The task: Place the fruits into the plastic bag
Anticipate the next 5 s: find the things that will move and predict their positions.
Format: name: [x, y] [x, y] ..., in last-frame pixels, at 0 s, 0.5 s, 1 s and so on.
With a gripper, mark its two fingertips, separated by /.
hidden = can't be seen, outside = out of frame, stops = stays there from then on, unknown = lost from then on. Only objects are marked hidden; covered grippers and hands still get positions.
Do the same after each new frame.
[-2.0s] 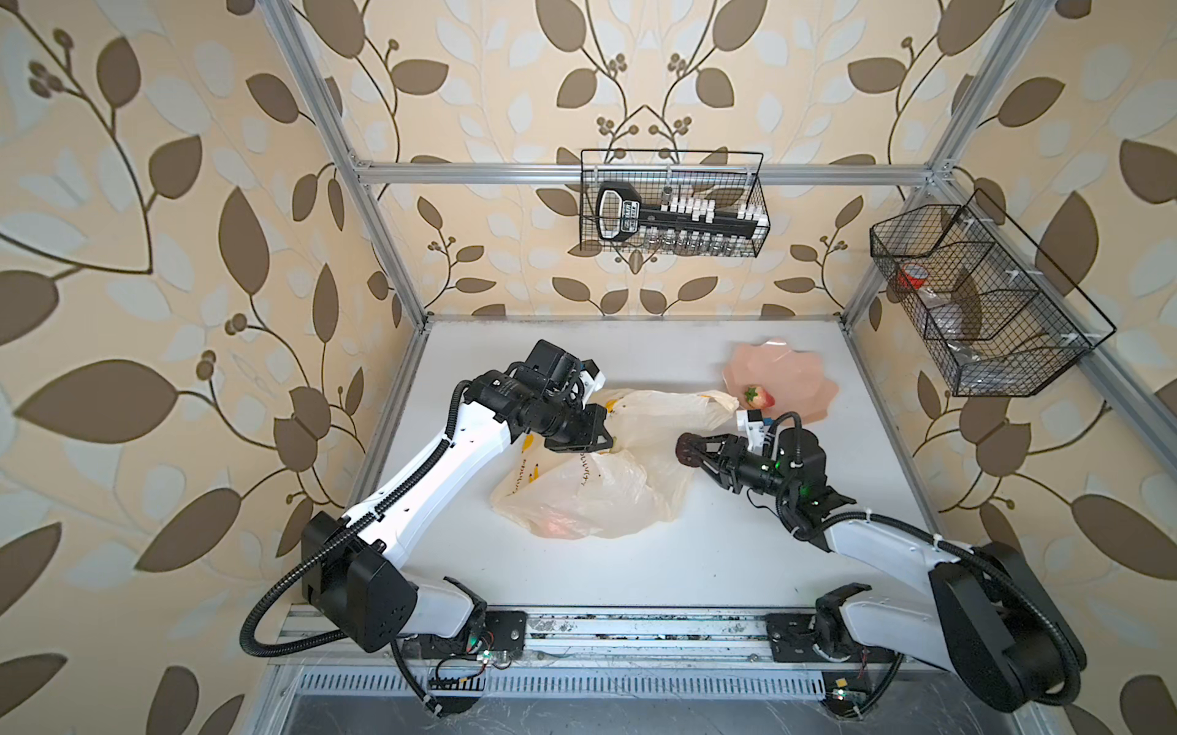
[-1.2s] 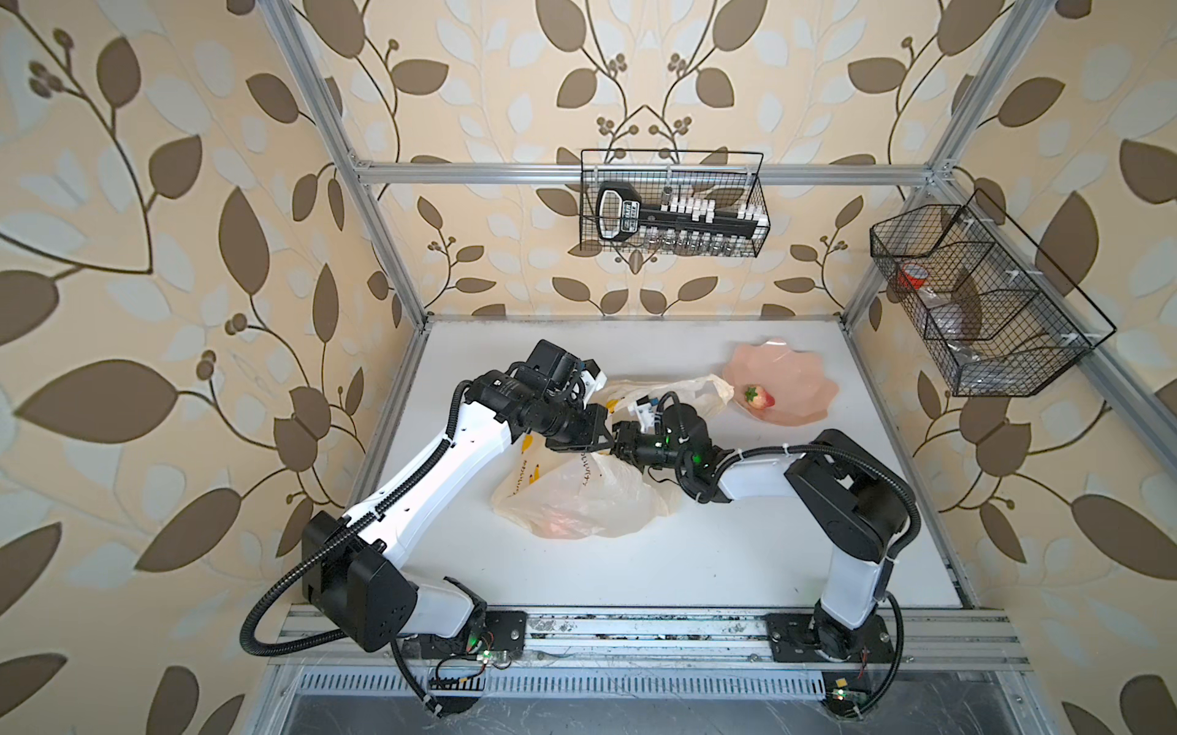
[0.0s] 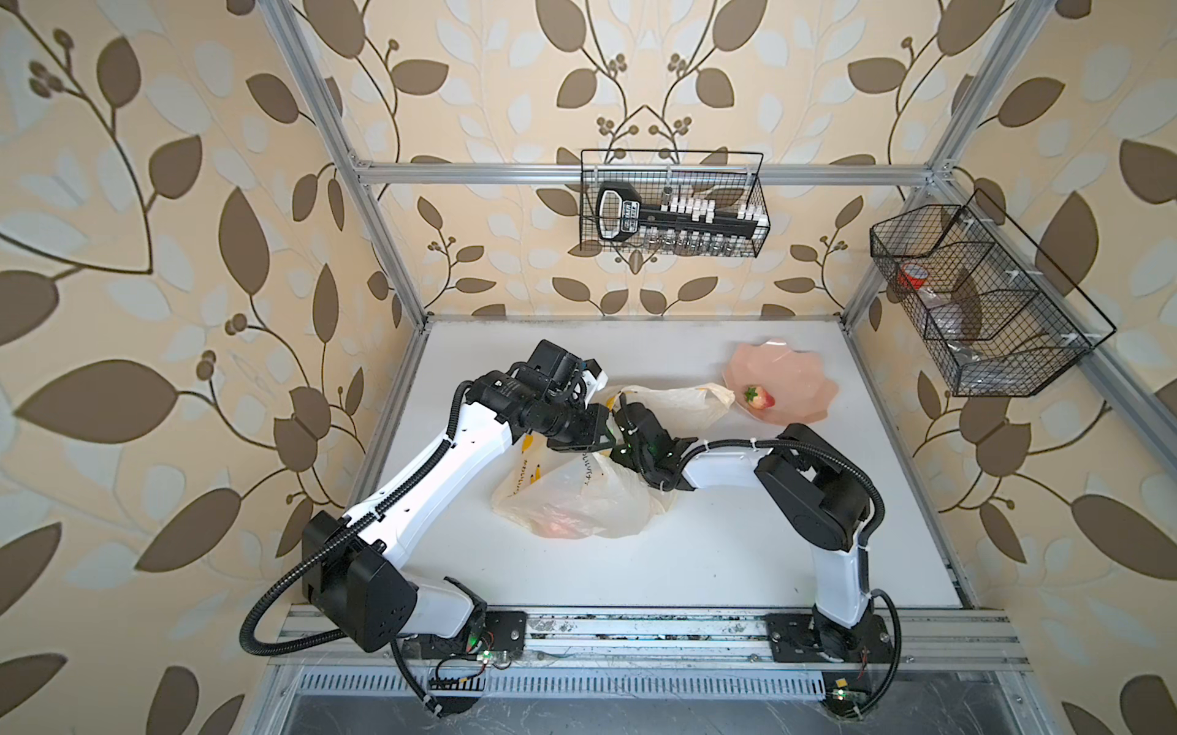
robot's right gripper: [561, 462]/[577, 476] [558, 451]/[581, 469] [587, 458]/[610, 477] [626, 455]/[648, 476] [668, 449]/[694, 471] [694, 438]/[728, 458] [731, 380]/[776, 393] [741, 396]/[788, 401] [752, 406]/[793, 409] stops

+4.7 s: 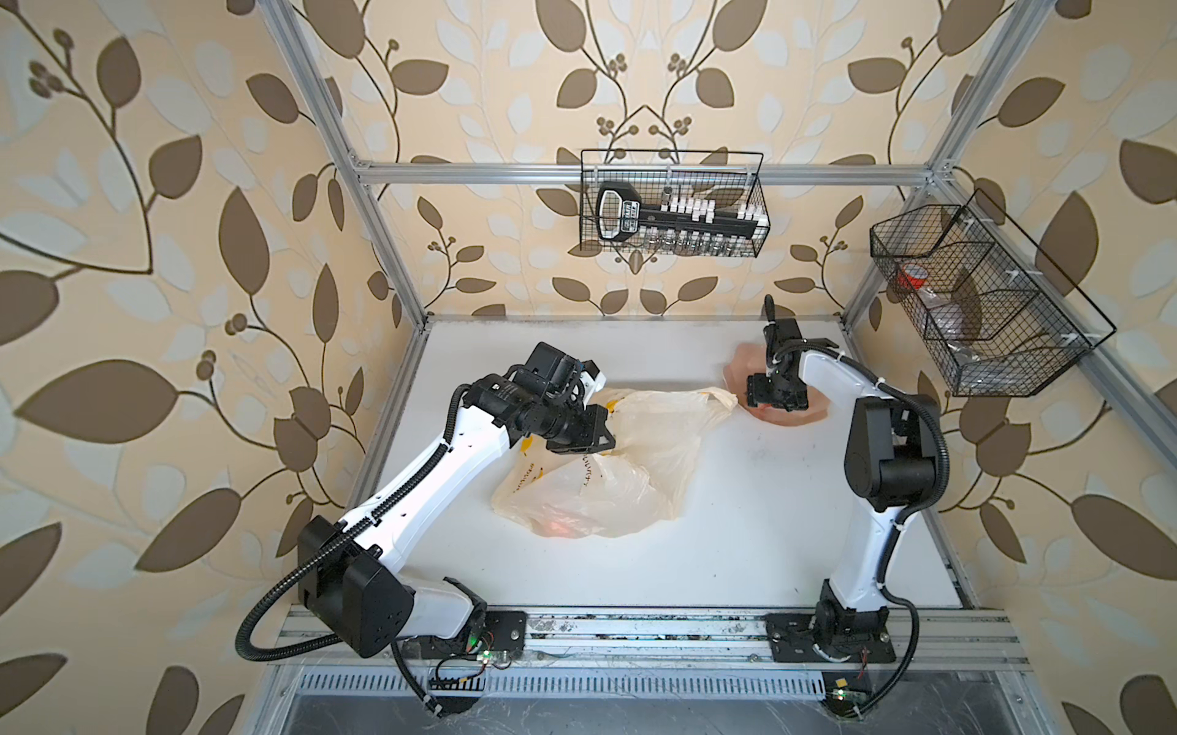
red strawberry: hidden hidden [765, 395] [767, 397] [771, 391] [772, 383] [761, 390] [742, 424] [728, 436] [690, 444] [645, 453]
robot's right gripper: [753, 403]/[787, 406] [750, 394]/[783, 396] [749, 391]/[781, 394] [752, 391]/[775, 393] [754, 392]/[776, 395] [762, 361]/[783, 366] [749, 378]/[765, 388] [738, 412]/[746, 423] [728, 423]/[736, 434] [685, 433]/[692, 443] [636, 436]/[645, 445]

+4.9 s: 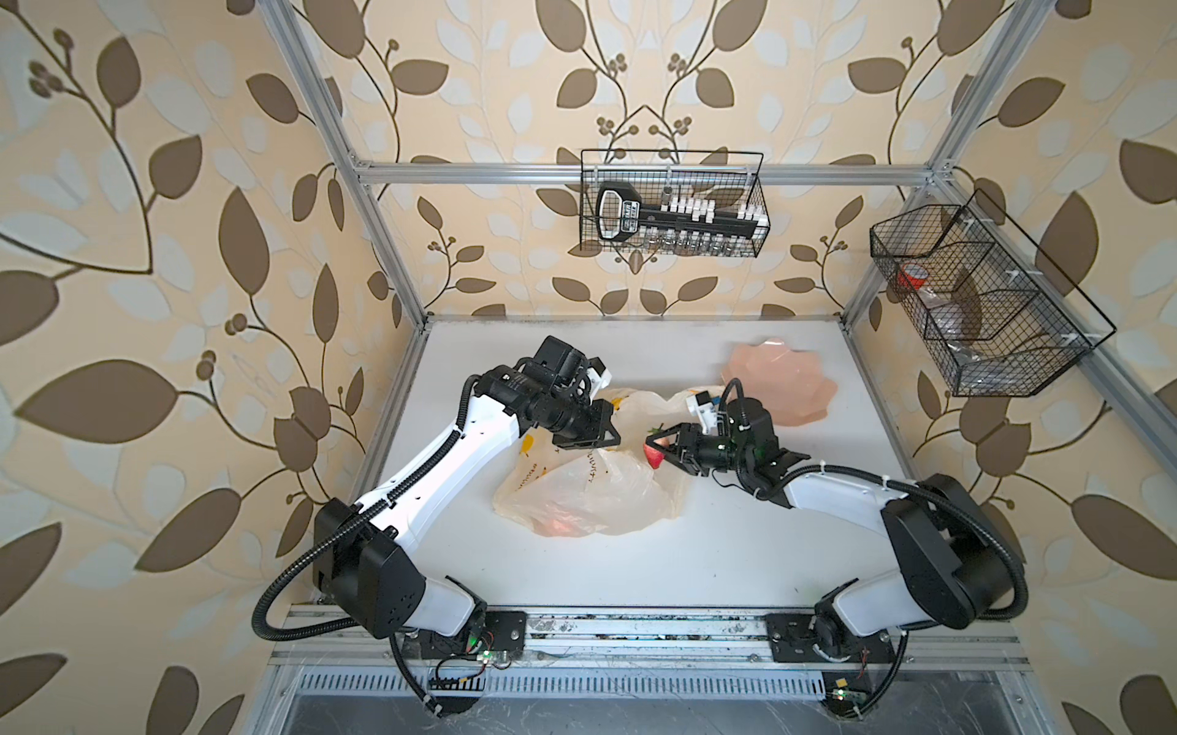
red strawberry: [655, 452] [620, 454] hidden hidden hidden hidden hidden hidden hidden hidden hidden
robot's left gripper: [618, 441]/[619, 441] [612, 453]/[613, 453] [607, 454]/[609, 454] [607, 456]/[609, 456] [621, 465]/[623, 465] [620, 466]/[621, 466] [605, 453]/[623, 456] [634, 417]/[671, 434] [631, 452]/[661, 478] [620, 479]/[647, 502] [640, 511]/[642, 512]
robot's right gripper: [648, 442]/[657, 451] [605, 443]/[616, 454] [619, 427]/[637, 443] [684, 426]/[713, 436] [703, 422]/[741, 411] [690, 418]/[718, 398] [685, 409]/[685, 408] [691, 419]/[692, 418] [693, 431]/[694, 431] stops

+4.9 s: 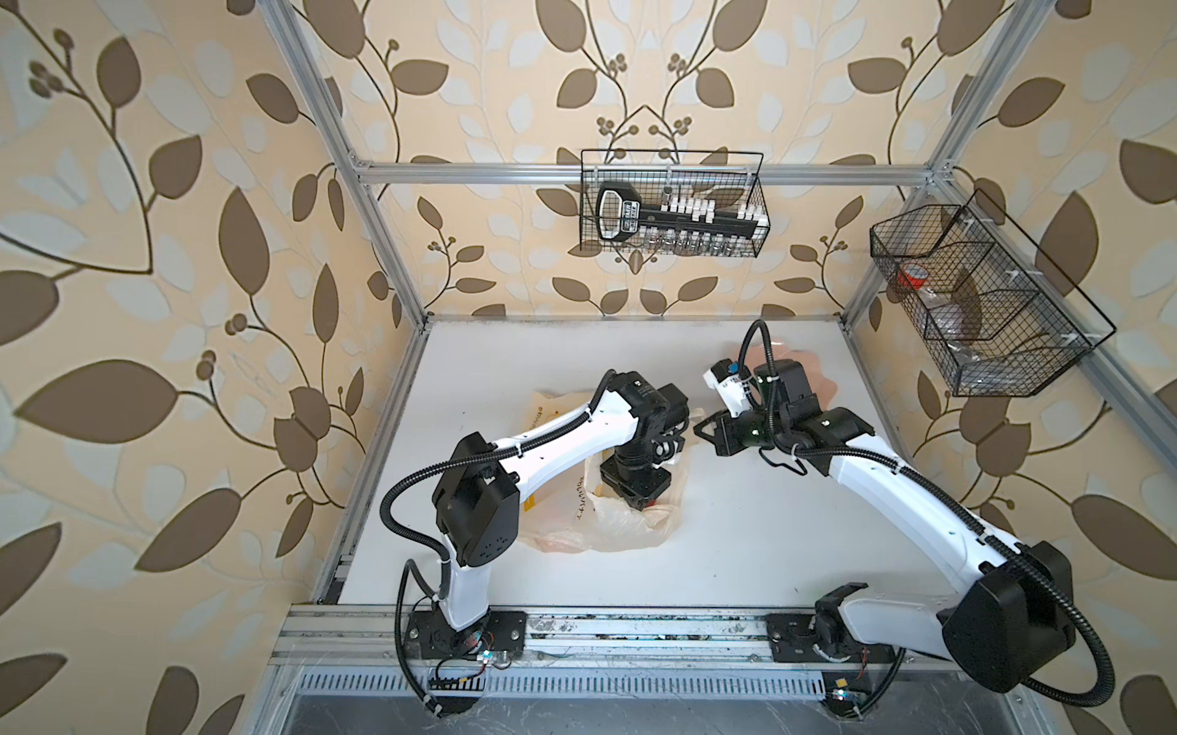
cream plastic bag: [596, 474] [588, 476] [587, 476] [598, 467] [664, 434] [668, 412] [675, 391] [667, 399] [671, 417] [684, 442] [686, 447]
robot's left gripper: [638, 511]/[639, 512] [661, 502]/[663, 503] [665, 505]/[667, 505] [661, 488]/[663, 490] [631, 389]/[633, 390] [612, 330]/[614, 331] [607, 308]/[608, 309] [589, 315]/[612, 326] [561, 315]/[606, 326] [516, 353]/[564, 348] [498, 400]/[546, 391]
robot's right gripper: [694, 430]/[695, 430] [695, 429]/[696, 429] [697, 428]/[698, 428] [698, 414]/[699, 413] [741, 328]/[742, 329] [768, 323]/[769, 324] [761, 351]/[762, 352] [746, 354]/[753, 365] [791, 328]/[827, 355] [805, 338]/[853, 359] [809, 377]/[859, 397]

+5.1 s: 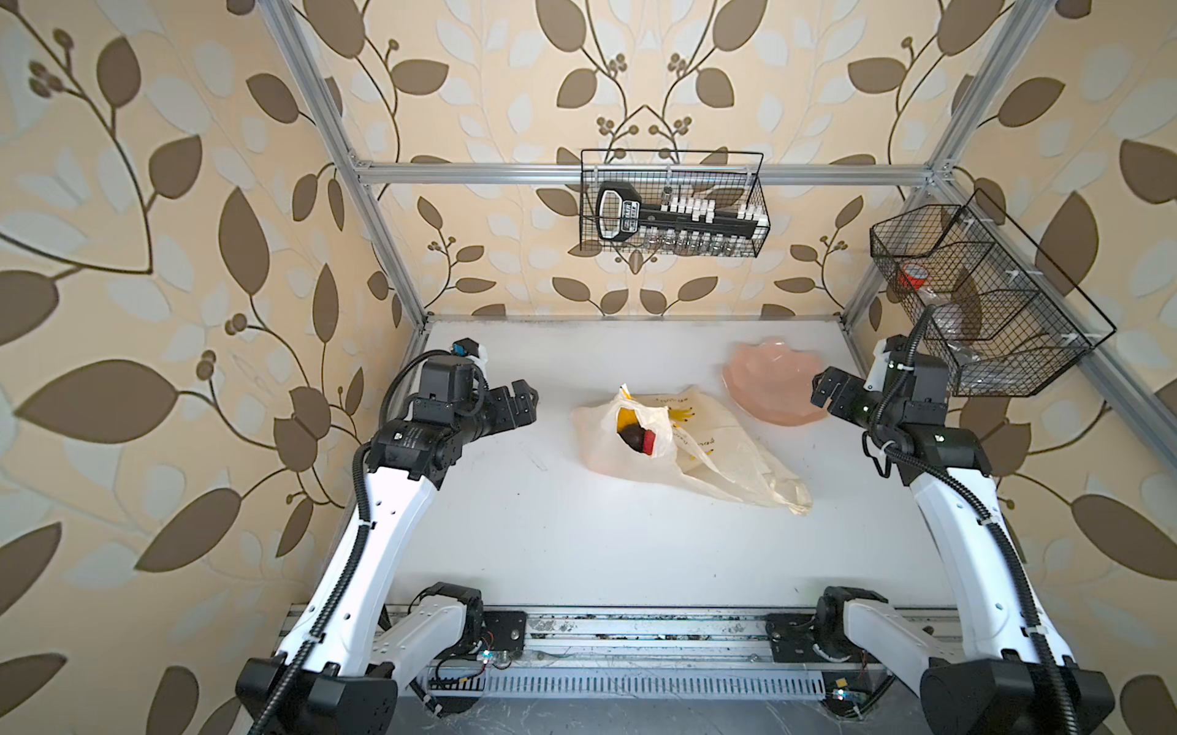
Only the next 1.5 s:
robot's left gripper: [487, 408]/[534, 395] [454, 442]/[499, 428] [472, 439]/[515, 434] [479, 428]/[521, 426]
robot's right gripper: [815, 379]/[865, 400] [809, 424]/[855, 442] [774, 432]/[820, 439] [777, 429]/[826, 436]

